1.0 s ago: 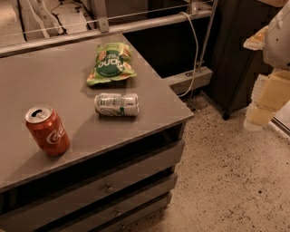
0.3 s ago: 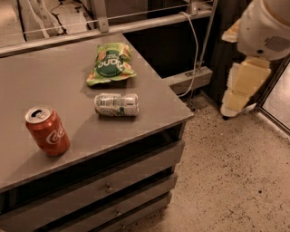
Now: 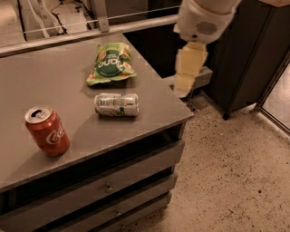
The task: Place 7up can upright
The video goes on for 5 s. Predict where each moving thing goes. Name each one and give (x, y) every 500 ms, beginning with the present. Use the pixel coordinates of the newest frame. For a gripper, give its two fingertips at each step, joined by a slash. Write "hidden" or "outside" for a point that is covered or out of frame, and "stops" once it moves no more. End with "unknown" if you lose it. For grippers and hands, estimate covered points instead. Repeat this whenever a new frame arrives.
silver and green 7up can: (116, 105) (116, 105) (116, 105) (116, 105) (116, 105) (116, 105) (116, 105) (118, 107) (120, 106) (126, 98) (132, 90)
robot gripper with yellow fingers: (180, 94)/(175, 30) (132, 97)/(129, 36) (102, 112)/(101, 53) (99, 127)/(98, 70) (97, 132)/(97, 76) (102, 135)/(101, 80) (104, 134)/(103, 84) (105, 129)/(104, 93) (106, 121)/(105, 100) (109, 110)/(109, 89) (113, 98)/(114, 79)

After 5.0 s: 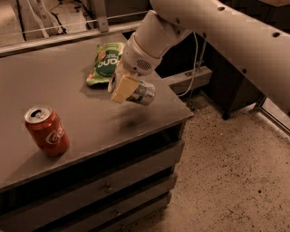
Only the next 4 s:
silver and green 7up can: (132, 90) (133, 87) (134, 84) (136, 86) (139, 90) (143, 90) stops
robot gripper with yellow fingers: (113, 98)/(114, 79) (115, 94)/(116, 75) (117, 89)/(119, 70) (121, 89)/(123, 70) (125, 91)/(128, 72) (129, 89)/(134, 71) (131, 88)/(137, 70) (131, 88)/(137, 71) (130, 90)/(136, 68)

